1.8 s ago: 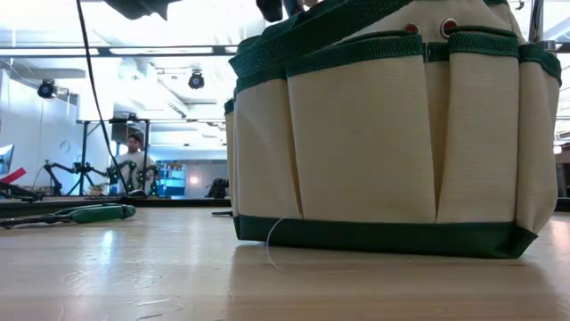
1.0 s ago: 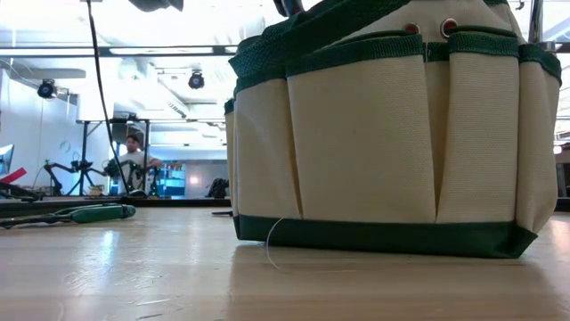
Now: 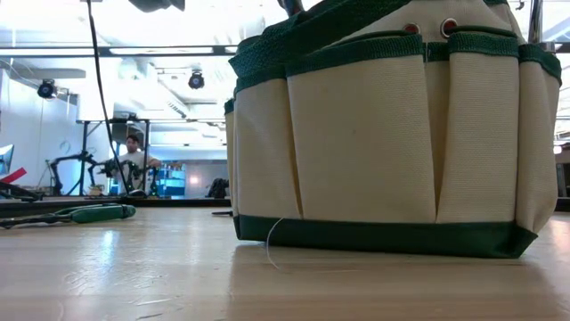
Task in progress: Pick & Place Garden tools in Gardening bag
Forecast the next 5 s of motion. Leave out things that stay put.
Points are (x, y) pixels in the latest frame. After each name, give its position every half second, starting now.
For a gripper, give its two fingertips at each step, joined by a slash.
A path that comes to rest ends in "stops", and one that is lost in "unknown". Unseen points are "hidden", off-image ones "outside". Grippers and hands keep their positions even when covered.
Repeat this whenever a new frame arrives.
beige and green gardening bag: (393, 128) (393, 128) (393, 128) (393, 128) (393, 128) (393, 128) (393, 128) (395, 128) (398, 128) (403, 129) (407, 130)
metal-shafted garden tool: (536, 27) (536, 27) (535, 27) (535, 27) (535, 27) (535, 27) (538, 26) (545, 25) (553, 23) (560, 20) (563, 17)
robot's right gripper: outside outside outside outside outside outside outside outside outside/(449, 3) (455, 9)/(452, 18) (466, 45)/(463, 54)

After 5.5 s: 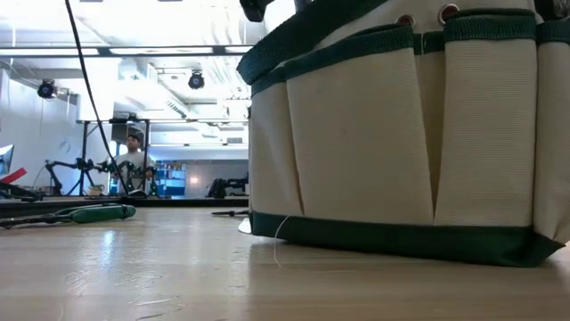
green-handled shears: (69, 215) (69, 215) (69, 215) (69, 215) (69, 215) (69, 215) (78, 212) (89, 208) (99, 204) (166, 157) (204, 115)
robot's left gripper: outside outside (245, 27)/outside (144, 113)/(159, 104) (104, 155)/(119, 162) (97, 167)/(107, 176) (99, 179)/(111, 186) (89, 218)/(98, 221) (126, 211)/(126, 211) (209, 147)/(209, 146) (250, 49)/(249, 47)
robot's right gripper: outside/(458, 36) outside outside outside outside outside outside outside outside outside outside

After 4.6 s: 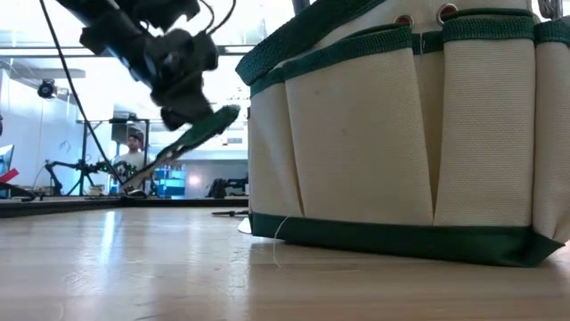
green-handled shears: (182, 145) (209, 108) (237, 70) (259, 42) (262, 47) (266, 52) (268, 61) (269, 74) (270, 87) (275, 100) (283, 113)
robot's left gripper: (219, 132)/(219, 130) (251, 30)/(249, 27) outside outside outside outside outside (285, 24)/(282, 21) (279, 37)/(276, 34) (299, 71)/(297, 69) (302, 94)/(294, 84)

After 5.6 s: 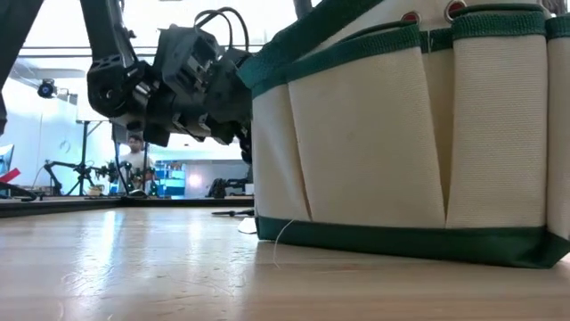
wooden-handled trowel: (281, 222) (281, 222) (281, 222) (281, 222) (281, 222) (281, 222) (281, 222) (281, 222) (281, 222) (278, 221) (253, 200)
robot's left gripper: (305, 124)/(288, 98) (293, 112)/(271, 83) (290, 128)/(269, 101) (283, 132)/(261, 102) (273, 159)/(255, 136) (266, 178)/(274, 169) (252, 187)/(271, 171) (248, 193)/(272, 178) (248, 211)/(274, 196) (253, 216)/(279, 201) (263, 216)/(270, 212)

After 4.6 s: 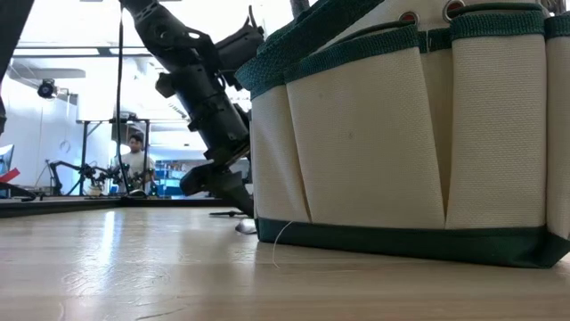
wooden-handled trowel: (278, 221) (246, 194) (215, 168) (200, 121) (232, 63) (244, 27) (248, 3) hidden hidden hidden hidden
robot's left gripper: (255, 219)/(281, 204) (263, 215)/(270, 212) (251, 176)/(256, 173) (238, 117)/(241, 114) (256, 47)/(259, 43) outside outside outside outside outside outside

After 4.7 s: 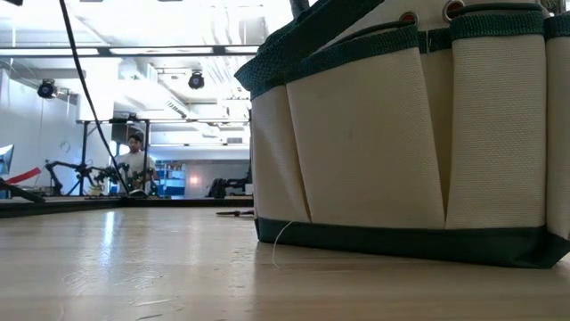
wooden-handled trowel: hidden hidden hidden (344, 22) (346, 26) (350, 28) (349, 34) (345, 44) (341, 53) (338, 61) (335, 68)

